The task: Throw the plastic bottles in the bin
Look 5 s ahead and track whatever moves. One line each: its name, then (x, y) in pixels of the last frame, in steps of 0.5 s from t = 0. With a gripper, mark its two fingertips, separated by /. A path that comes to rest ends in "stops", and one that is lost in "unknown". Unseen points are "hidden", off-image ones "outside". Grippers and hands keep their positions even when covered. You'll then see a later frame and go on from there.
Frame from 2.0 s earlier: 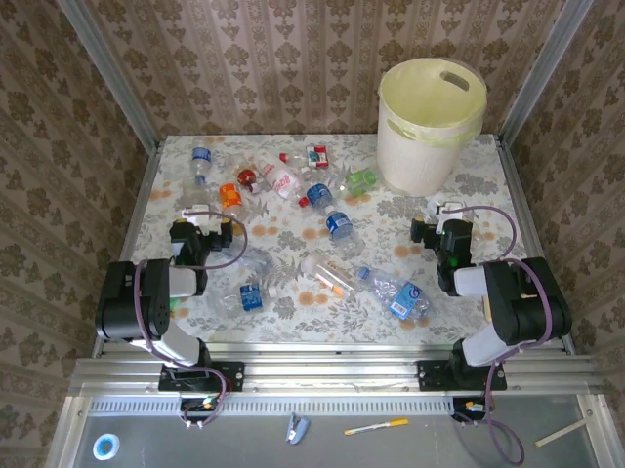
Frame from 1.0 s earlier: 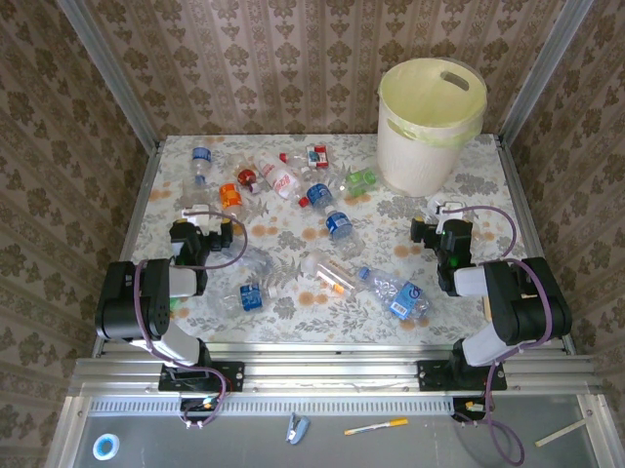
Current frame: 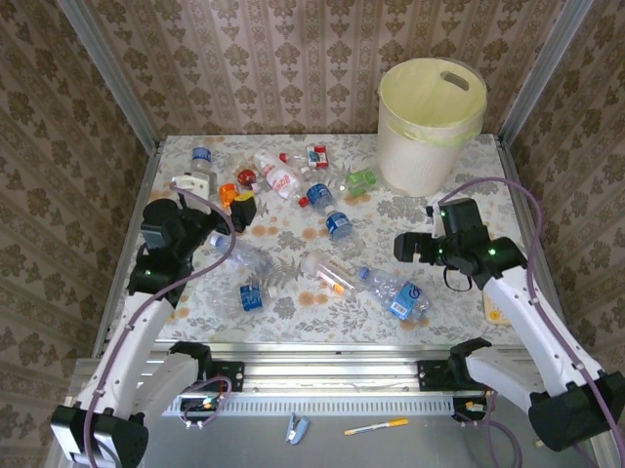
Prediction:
clear bottle with light blue label: (395, 293) (395, 293) (395, 293) (394, 290) (390, 278) (386, 273) (383, 271) (383, 272) (389, 271) (391, 246) (394, 185)
robot's left gripper: (215, 182)/(250, 193) (228, 180)/(262, 195) (227, 180)/(261, 196) (223, 179)/(258, 194) (218, 177)/(253, 192) (218, 177)/(254, 192) (217, 178)/(253, 192) (218, 179)/(253, 194) (219, 179)/(254, 194) (231, 173)/(264, 189) (244, 165)/(276, 183)
robot's right gripper: (400, 245)/(436, 247) (405, 289)/(442, 289) (400, 302)/(437, 299) (393, 299)/(429, 295) (385, 284)/(420, 278) (385, 275)/(419, 265) (381, 272)/(408, 256) (374, 278)/(398, 265) (381, 280)/(395, 274) (381, 266)/(394, 261) (378, 183)/(392, 180)

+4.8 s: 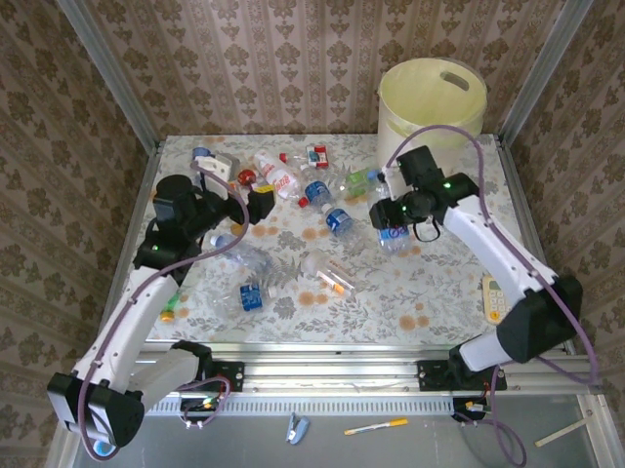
clear bottle with light blue label: (388, 214) (404, 143) (421, 84) (434, 51) hidden hidden hidden hidden hidden hidden hidden
robot's left gripper: (240, 169)/(272, 186) (251, 159)/(281, 177) (257, 152)/(288, 170) (263, 149)/(293, 166) (264, 146)/(295, 163) (264, 144)/(295, 161) (260, 144)/(292, 161) (258, 143)/(291, 161) (255, 142)/(288, 161) (252, 145)/(285, 165) (250, 148)/(283, 168)
robot's right gripper: (375, 219)/(389, 216) (389, 131)/(404, 128) (413, 71)/(432, 65) (420, 19)/(444, 10) (414, 12)/(436, 4) (415, 51)/(458, 46) (412, 71)/(460, 63) (389, 184)/(427, 175) (407, 228)/(441, 215) (429, 228)/(461, 213) (433, 215)/(464, 201)

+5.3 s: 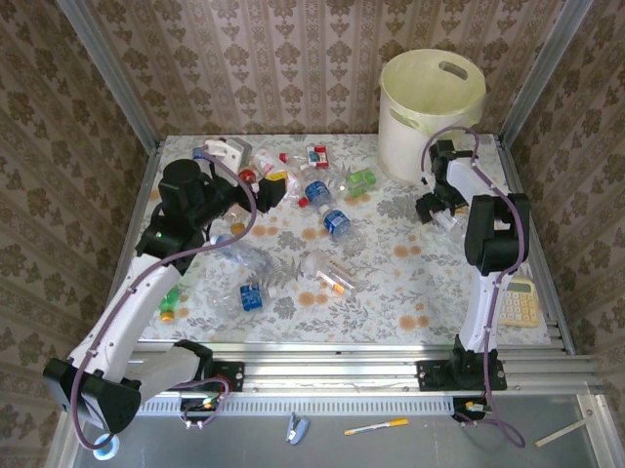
clear bottle with white and orange label: (449, 220) (437, 238) (417, 238) (375, 225) (330, 210) (321, 172) (339, 105) (355, 42) (355, 24) hidden hidden
robot's left gripper: (250, 153)/(284, 173) (250, 153)/(283, 173) (250, 156)/(283, 177) (245, 158)/(279, 175) (250, 167)/(282, 187) (247, 164)/(278, 185) (247, 161)/(278, 181) (248, 159)/(279, 179) (251, 158)/(282, 177) (253, 156)/(284, 175) (254, 155)/(286, 173)
robot's right gripper: (430, 219)/(459, 207) (419, 236)/(440, 229) (402, 240)/(420, 235) (362, 223)/(381, 218) (314, 198)/(335, 191) (300, 155)/(323, 146) (320, 71)/(349, 57) (335, 12)/outside outside outside outside

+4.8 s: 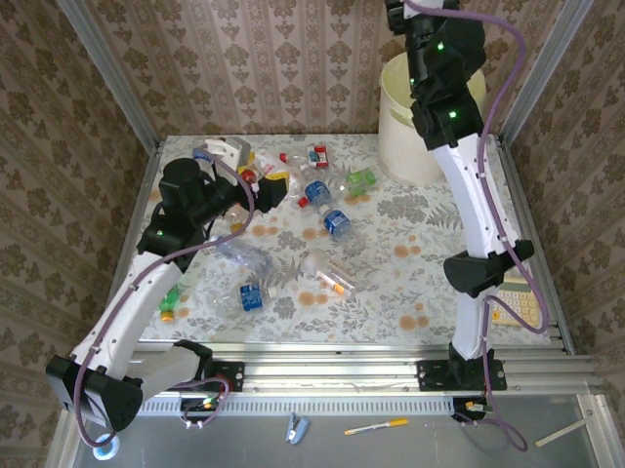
clear bottle with wide frosted cap: (329, 274) (329, 274) (329, 274) (329, 274) (329, 274) (329, 274) (329, 274) (328, 276) (326, 261) (327, 220) (332, 173)
robot's left gripper: (254, 155)/(286, 174) (254, 150)/(285, 168) (255, 149)/(286, 168) (252, 163)/(284, 178) (245, 168)/(278, 182) (242, 168)/(275, 183) (239, 176)/(272, 190) (236, 180)/(270, 193) (233, 180)/(268, 192) (233, 182)/(268, 192) (236, 176)/(270, 187)
robot's right gripper: outside (441, 12)/(483, 20) (420, 33)/(464, 39) (350, 111)/(388, 106) (330, 236)/(360, 225) (323, 267)/(350, 252) (326, 282)/(351, 265) (327, 290)/(345, 276) (328, 285)/(339, 275) (317, 249)/(330, 239) (321, 181)/(339, 170)

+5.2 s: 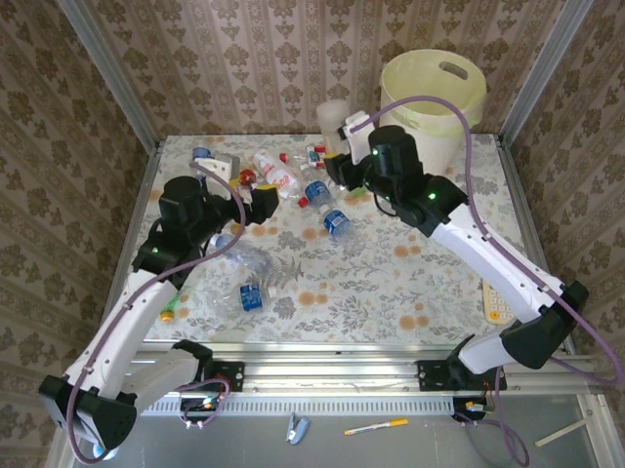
clear bottle with wide frosted cap: (342, 145) (366, 110) (384, 90) (397, 50) (397, 29) (387, 13) (364, 5) (350, 2) hidden (446, 55) hidden
robot's left gripper: (240, 176)/(274, 186) (244, 175)/(277, 185) (249, 173)/(281, 184) (253, 171)/(284, 183) (253, 169)/(285, 181) (255, 167)/(287, 178) stops
robot's right gripper: (331, 155)/(350, 146) (353, 122)/(375, 111) (372, 101)/(396, 90) (388, 56)/(416, 44) (386, 30)/(417, 15) (365, 15)/outside outside outside outside (410, 39)/(458, 27) (412, 63)/(460, 54)

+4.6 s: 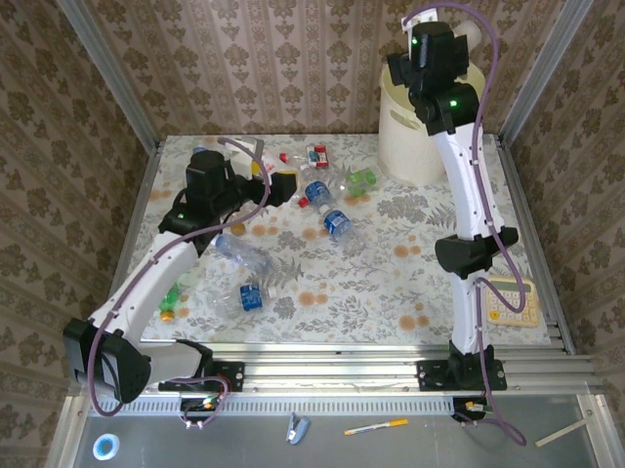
bluish unlabeled bottle: (243, 254) (243, 254) (243, 254) (243, 254) (243, 254) (243, 255) (242, 256) (237, 267) (233, 264) (242, 230) (255, 196)
robot's left gripper: (264, 163)/(294, 174) (256, 164)/(288, 175) (248, 186)/(280, 192) (235, 245)/(269, 245) (223, 268)/(253, 249) (218, 269)/(240, 244) (219, 263)/(239, 242) (223, 268)/(237, 255) (220, 258)/(231, 248) (223, 226)/(235, 219) (251, 189)/(262, 185)
robot's right gripper: (407, 54)/(453, 43) (412, 62)/(461, 53) (385, 84)/(431, 74) (336, 174)/(371, 157) (319, 190)/(352, 173) (315, 199)/(346, 181) (311, 205)/(341, 184) (309, 208)/(339, 186) (308, 208)/(338, 186) (287, 224)/(312, 207) (272, 229)/(293, 212)

